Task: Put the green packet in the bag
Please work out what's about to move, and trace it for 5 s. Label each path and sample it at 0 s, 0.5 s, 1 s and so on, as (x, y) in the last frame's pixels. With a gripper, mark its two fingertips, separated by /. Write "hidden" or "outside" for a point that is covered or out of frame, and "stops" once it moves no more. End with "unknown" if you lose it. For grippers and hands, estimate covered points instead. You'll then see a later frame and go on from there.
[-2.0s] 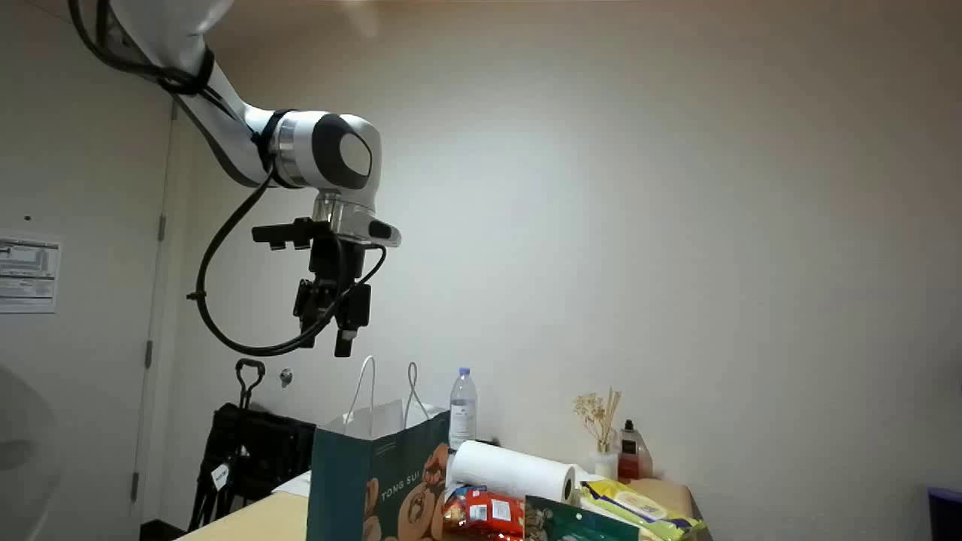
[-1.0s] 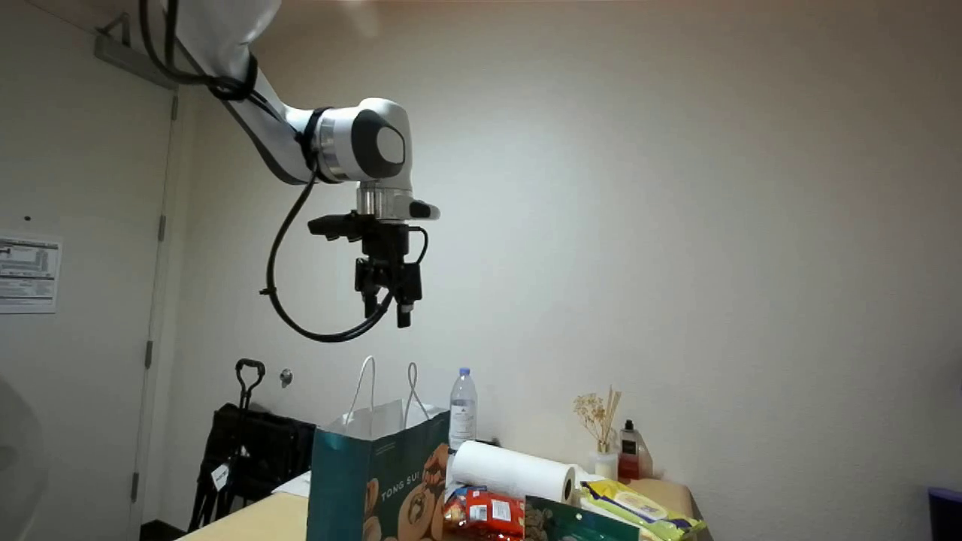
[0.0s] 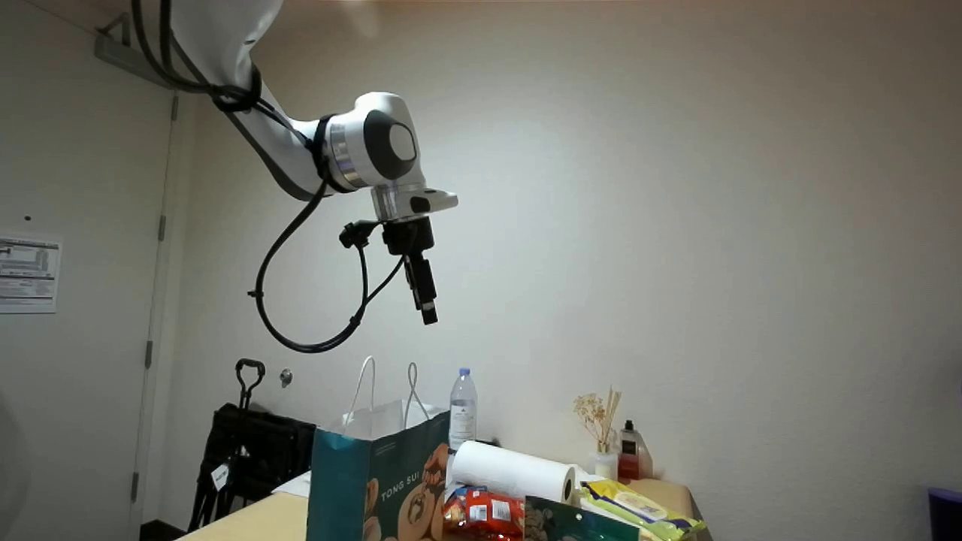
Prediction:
gripper: (431, 323)/(423, 310) (449, 327)/(446, 313) (483, 369)/(497, 349) (478, 388)/(499, 366) (496, 416)/(517, 390) (543, 481)/(566, 450) (550, 489)/(573, 458) (553, 533)/(577, 502) outside/(586, 538) (576, 530)/(586, 516) (563, 467)/(563, 466)

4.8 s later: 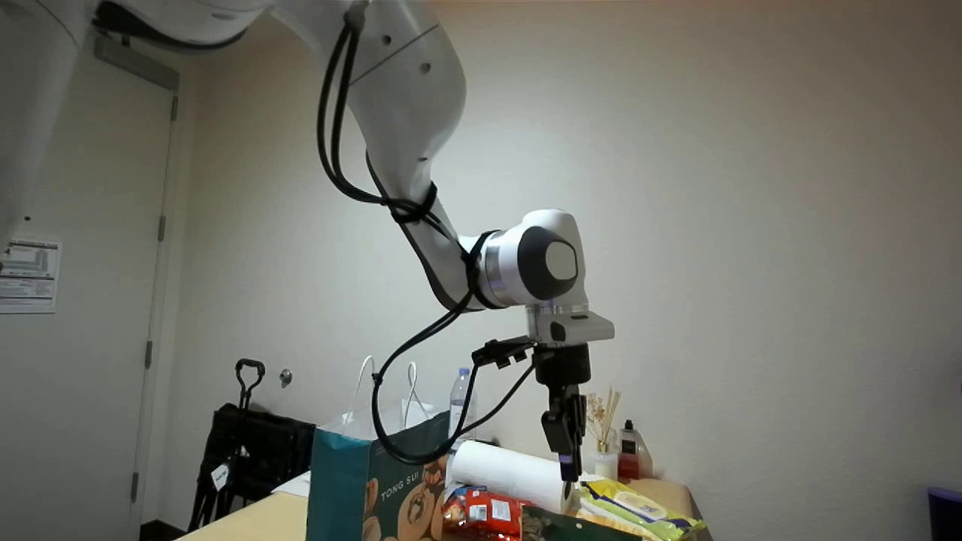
green pistachio packet: (576, 531) (579, 527) (579, 527) (579, 527) (579, 527) (582, 524) (585, 520) (574, 492) (556, 491) (545, 499) (548, 508)
gripper: (570, 481)/(574, 475) (552, 481)/(558, 475) (551, 496)/(564, 481) (557, 508)/(577, 486) (569, 535)/(592, 513) outside/(598, 528) (597, 521)/(600, 519) (586, 434)/(587, 433) (563, 430)/(563, 430) (554, 453)/(554, 453) (552, 465)/(553, 465)

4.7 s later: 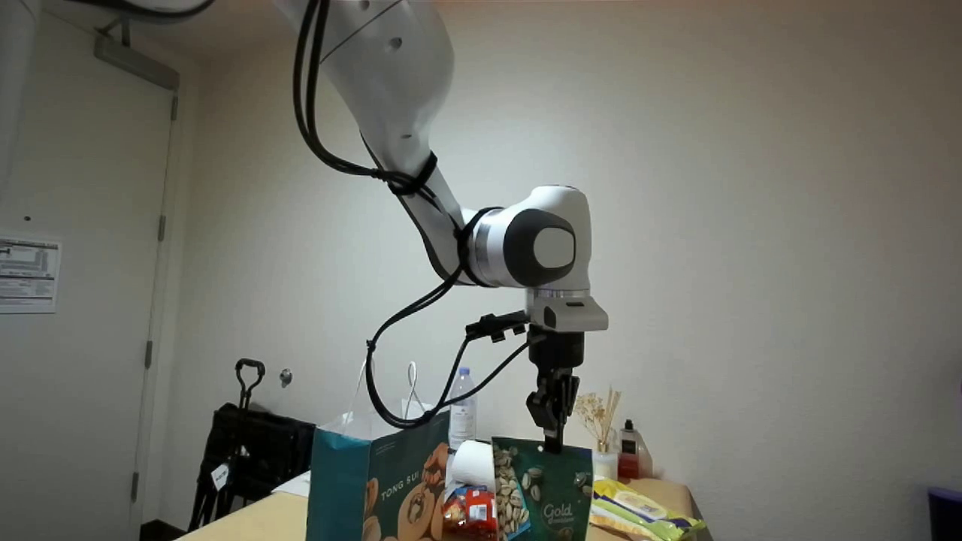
green pistachio packet: (543, 500) (550, 511) (557, 522) (562, 530) (562, 531) (562, 531) (563, 532) (564, 534) (565, 537) (565, 536) (550, 518)
gripper: (554, 453)/(554, 453) (553, 474)/(553, 474) (562, 502)/(562, 501) (565, 514)/(574, 506) (559, 480)/(574, 464) (540, 509)/(570, 487) (530, 532)/(566, 512) outside/(570, 533) outside outside outside

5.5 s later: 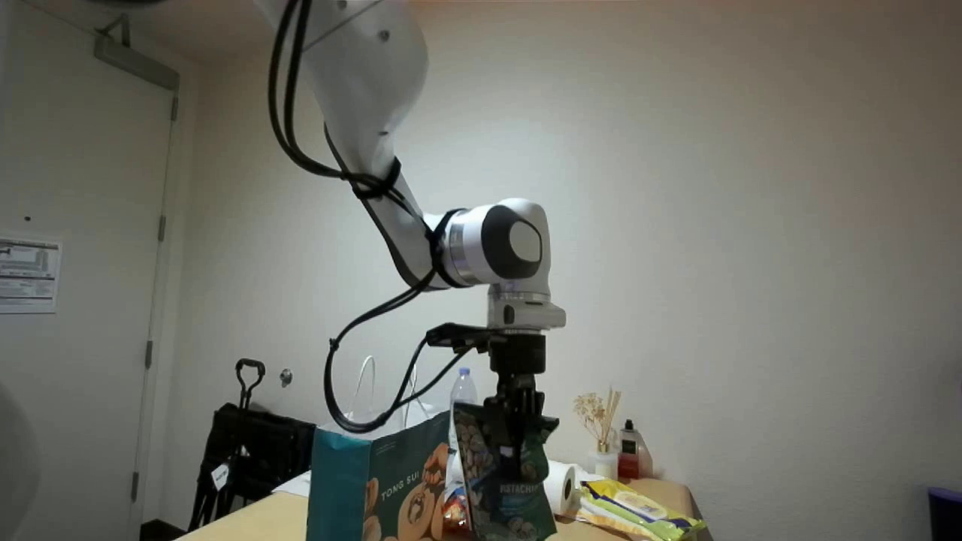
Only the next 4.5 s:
green pistachio packet: (505, 475) (496, 460) (471, 400) (434, 350) (403, 320) (394, 351) (382, 380) (359, 392) hidden hidden
gripper: (513, 478)/(520, 474) (508, 475)/(517, 471) (479, 402)/(485, 398) (444, 350)/(449, 346) (415, 320)/(417, 317) (402, 327)/(404, 325) (399, 379)/(401, 377) (369, 386)/(370, 384) (366, 386)/(366, 382) (370, 359)/(370, 352)

